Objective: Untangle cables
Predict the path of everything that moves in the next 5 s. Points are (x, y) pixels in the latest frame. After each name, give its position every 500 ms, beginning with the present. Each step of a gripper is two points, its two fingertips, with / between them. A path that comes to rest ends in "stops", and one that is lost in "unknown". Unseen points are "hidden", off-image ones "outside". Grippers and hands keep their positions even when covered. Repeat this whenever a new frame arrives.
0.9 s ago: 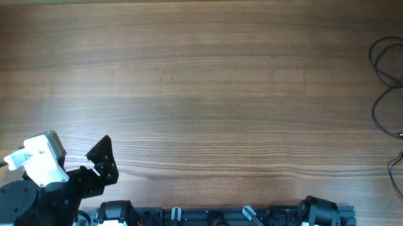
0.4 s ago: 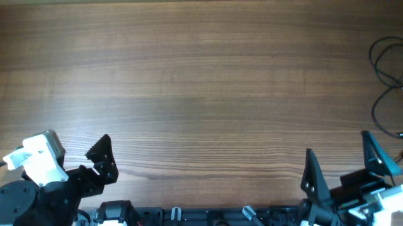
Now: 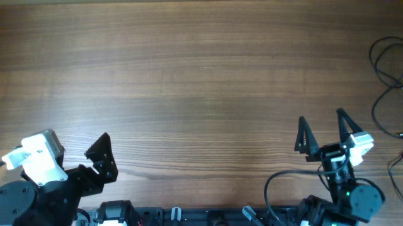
robot's left gripper: (64, 145)/(106, 135) (63, 145)/(106, 134) (63, 144)/(106, 135) (49, 162)/(97, 155) outside (79, 151)/(120, 152) (92, 108)/(130, 113) (95, 117)/(128, 114) (100, 122)/(133, 118) stops
robot's right gripper: (303, 116)/(339, 109) (309, 115)/(336, 119) (297, 116)/(323, 117) (283, 120)/(308, 117) (283, 120)/(308, 117) (283, 120)/(308, 117) (283, 120)/(308, 117) (283, 120)/(308, 117) (283, 120)/(308, 117) (280, 124)/(313, 113) (279, 125)/(312, 113)

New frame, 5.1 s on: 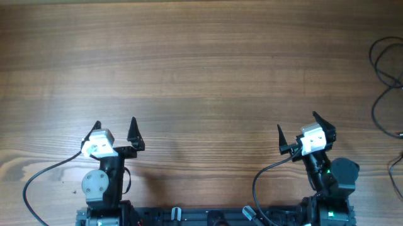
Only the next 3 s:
robot's right gripper: (279, 125)/(312, 113) (282, 124)/(317, 110) (285, 118)/(321, 106) (304, 112)/(335, 117) (302, 113)/(336, 116) stops

